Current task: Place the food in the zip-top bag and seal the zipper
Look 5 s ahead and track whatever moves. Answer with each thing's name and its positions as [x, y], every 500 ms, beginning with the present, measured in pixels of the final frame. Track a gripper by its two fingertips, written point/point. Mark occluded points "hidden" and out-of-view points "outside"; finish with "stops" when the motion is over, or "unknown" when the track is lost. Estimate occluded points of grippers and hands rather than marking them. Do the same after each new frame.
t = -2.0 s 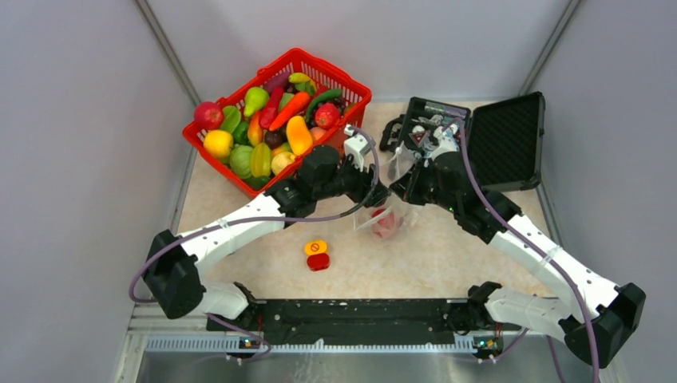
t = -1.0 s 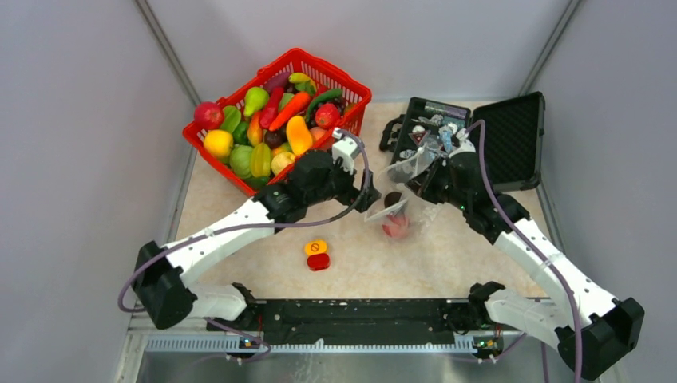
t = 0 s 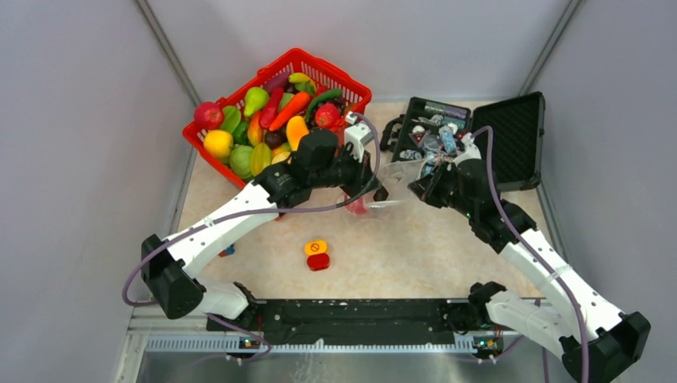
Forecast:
clear zip-top bag: [387, 189] [422, 198] [400, 198] stops
red peach: [357, 205] [431, 222] [385, 221] stops
dark round fruit: [380, 194] [427, 187] [411, 210] stops
orange carrot with green leaves: [293, 107] [293, 107] [293, 107] [293, 107] [293, 107] [293, 106] [293, 106] [287, 92] [303, 101] [331, 132] [349, 171]
robot's left gripper: [381, 185]/[381, 185] [352, 171]/[377, 187] [273, 125]/[304, 128] [266, 115]/[288, 117] [274, 122]/[287, 123] [274, 124]/[282, 125] [277, 126]/[282, 126] [269, 120]/[274, 121] [276, 125]/[280, 127] [303, 166]/[306, 169] [310, 195]/[313, 198]

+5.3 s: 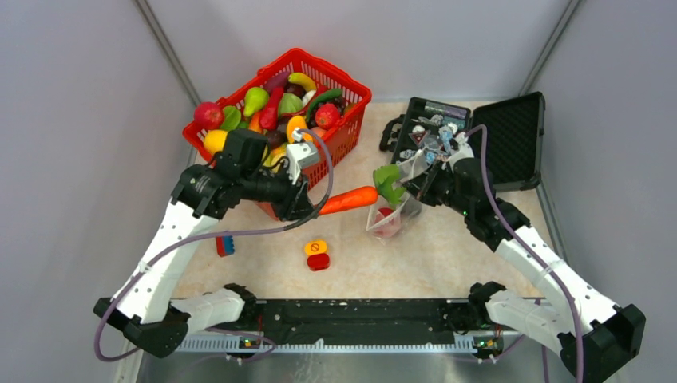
orange carrot with green leaves: [361, 196] [368, 197] [377, 191] [384, 186] [389, 188] [395, 191] [398, 200] stops
robot's left gripper: [315, 210]/[317, 214] [323, 207]/[326, 211] [338, 205]/[341, 209] [354, 195]/[357, 198] [370, 197]/[374, 200] [380, 200]/[384, 202] [378, 197]/[388, 204] [375, 195]/[386, 203] [359, 175]/[379, 192] [367, 199]/[370, 201] [368, 192]/[368, 192]

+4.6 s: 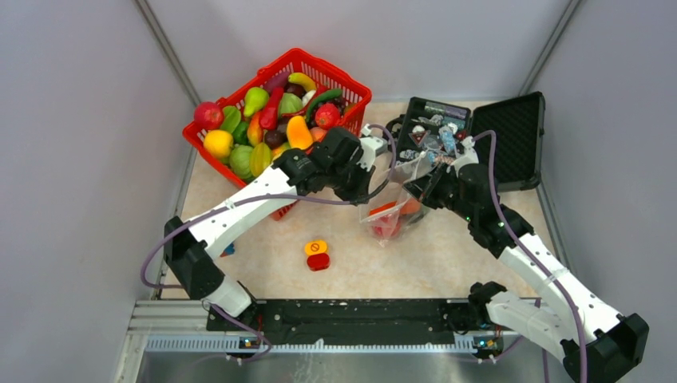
dark round fruit: [413, 214] [399, 201] stops
dark purple round fruit: [274, 139] [274, 139] hidden [274, 139] [274, 139] [274, 139] [279, 137] [289, 134] [299, 130] [353, 159] [385, 188]
robot's left gripper: [368, 201]/[368, 201] [366, 189]/[368, 191] [330, 160]/[358, 177] [252, 126]/[283, 127] [261, 131]/[282, 131] [263, 134]/[281, 134] [266, 138]/[279, 139] [264, 132]/[277, 132] [290, 128]/[300, 130] [355, 154]/[360, 162] [386, 186]/[390, 193]

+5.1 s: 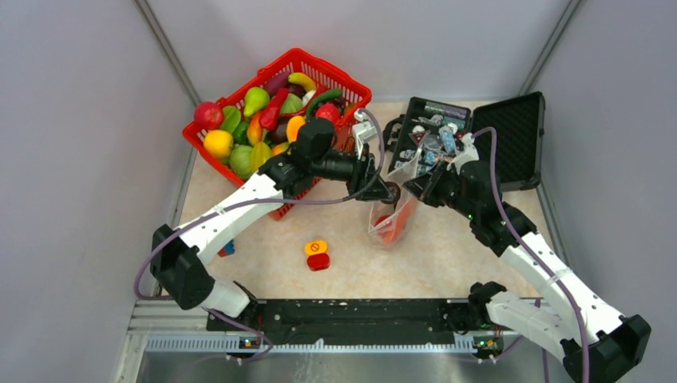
dark purple round fruit: [389, 193] [386, 201] [378, 225] stops
robot's left gripper: [389, 188]/[393, 195] [384, 184]/[393, 194] [381, 183]/[392, 194] [371, 168]/[384, 185] [309, 138]/[332, 147] [278, 134]/[301, 131] [284, 132]/[304, 127] [248, 136]/[274, 131] [249, 158]/[271, 155] [254, 151]/[265, 150] [252, 149]/[263, 148]

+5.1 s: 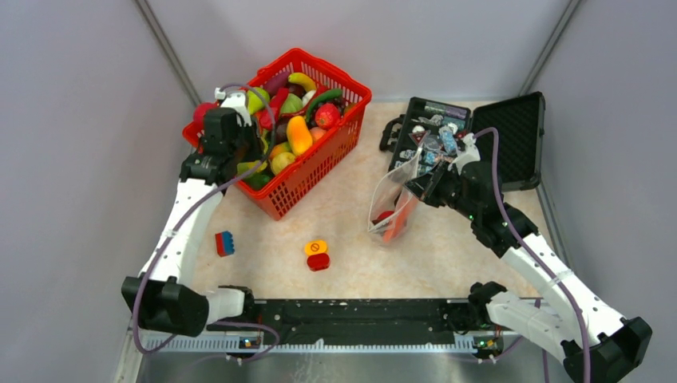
red peach: [386, 222] [386, 222] [386, 222] [386, 222] [386, 222] [386, 222] [388, 223] [396, 225] [409, 225] stops
dark round fruit: [402, 203] [402, 203] [402, 203] [401, 203] [401, 203] [401, 203] [401, 204] [408, 207] [421, 210] [425, 209] [426, 208]
orange carrot with green leaves: [400, 217] [400, 217] [400, 217] [399, 217] [399, 217] [399, 217] [399, 216] [402, 215] [409, 213] [410, 210] [410, 205]
dark purple round fruit: [381, 225] [381, 225] [381, 225] [380, 225] [380, 225] [380, 225] [379, 225] [384, 227] [395, 230] [393, 228] [390, 226]
yellow starfruit: [258, 151] [274, 140] [321, 146] [361, 158] [374, 165] [385, 173] [387, 181] [386, 195] [387, 214] [386, 212] [387, 206]
robot's left gripper: [251, 146]/[262, 145] [265, 133]/[275, 133] [326, 140]/[333, 144] [358, 148]/[363, 153] [372, 155]/[377, 160] [381, 158]/[385, 164] [389, 174]/[395, 180] [378, 173]/[391, 184] [367, 164]/[386, 179] [351, 161]/[373, 176] [347, 162]/[370, 177]
robot's right gripper: [406, 182]/[406, 182] [406, 182]/[406, 182] [404, 181]/[405, 181] [404, 181]/[405, 181] [404, 182]/[405, 182] [403, 182]/[403, 182] [403, 181]/[403, 182] [409, 175]/[409, 175] [402, 177]/[403, 177] [399, 171]/[399, 171] [397, 164]/[397, 164]

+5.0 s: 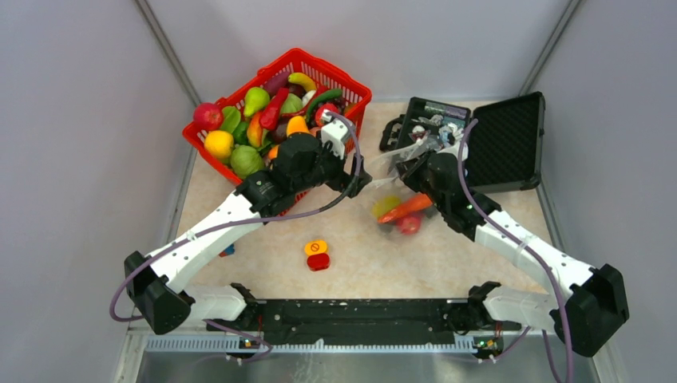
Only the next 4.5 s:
robot's left gripper: [348, 162]/[370, 177] [346, 161]/[369, 176] [345, 161]/[369, 176] [337, 157]/[364, 173] [276, 135]/[309, 138] [230, 135]/[261, 127] [187, 122]/[220, 109] [180, 118]/[209, 102] [190, 118]/[218, 104] [197, 121]/[218, 112]

